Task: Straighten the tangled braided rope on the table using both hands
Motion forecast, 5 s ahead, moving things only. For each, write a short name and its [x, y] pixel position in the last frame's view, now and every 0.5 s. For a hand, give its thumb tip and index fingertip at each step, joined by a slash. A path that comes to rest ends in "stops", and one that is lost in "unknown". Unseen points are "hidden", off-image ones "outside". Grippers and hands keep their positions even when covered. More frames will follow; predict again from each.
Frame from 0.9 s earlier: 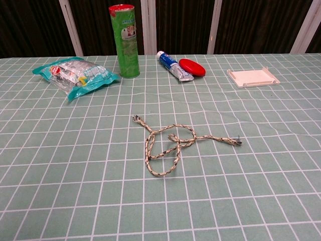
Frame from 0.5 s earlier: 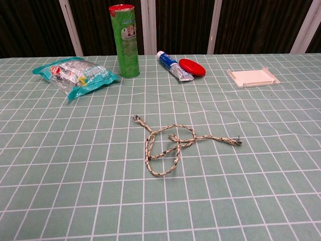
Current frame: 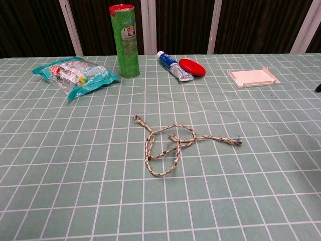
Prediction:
beige braided rope: [176, 143] [176, 143] [176, 143] [176, 143] [176, 143] [176, 141] [178, 141] [182, 140] [184, 139] [186, 138] [190, 136]
left robot hand: outside outside outside outside outside outside [19, 116]/[40, 87] [105, 119]/[117, 104] [139, 127]/[147, 117] [150, 131]/[154, 127] [147, 127]/[149, 124]
right robot hand: [320, 120]/[316, 91] [244, 143]/[238, 122] [229, 143]/[227, 129] [225, 144]/[226, 134] [226, 142]/[227, 138] [227, 129]/[228, 125] [236, 128]/[237, 124] [247, 122]/[248, 118] [257, 116]/[258, 112] [260, 114]/[261, 110] [266, 112]/[267, 107]

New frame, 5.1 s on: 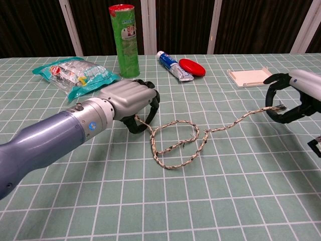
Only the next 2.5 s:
beige braided rope: [191, 136] [193, 126] [160, 122] [160, 126] [160, 142] [160, 144]
left robot hand: [146, 126]/[147, 123] [88, 101]/[89, 97] [0, 104]/[0, 100] [2, 121]/[3, 117] [4, 139]/[5, 133] [0, 149]/[0, 141]

